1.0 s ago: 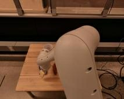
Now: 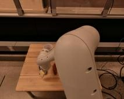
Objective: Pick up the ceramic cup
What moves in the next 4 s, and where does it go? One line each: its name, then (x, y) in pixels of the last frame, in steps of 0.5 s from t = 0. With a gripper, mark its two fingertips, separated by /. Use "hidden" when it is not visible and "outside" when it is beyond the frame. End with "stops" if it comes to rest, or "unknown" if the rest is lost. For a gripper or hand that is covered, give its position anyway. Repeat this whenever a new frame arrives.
robot's right gripper: (42, 77)/(50, 66) (42, 77)/(50, 66) (42, 75)/(50, 64) (46, 64)/(50, 53) (41, 58)/(42, 47) (42, 58)/(43, 48) (45, 58)/(46, 48) (48, 58)/(49, 52) (48, 54)/(48, 53)

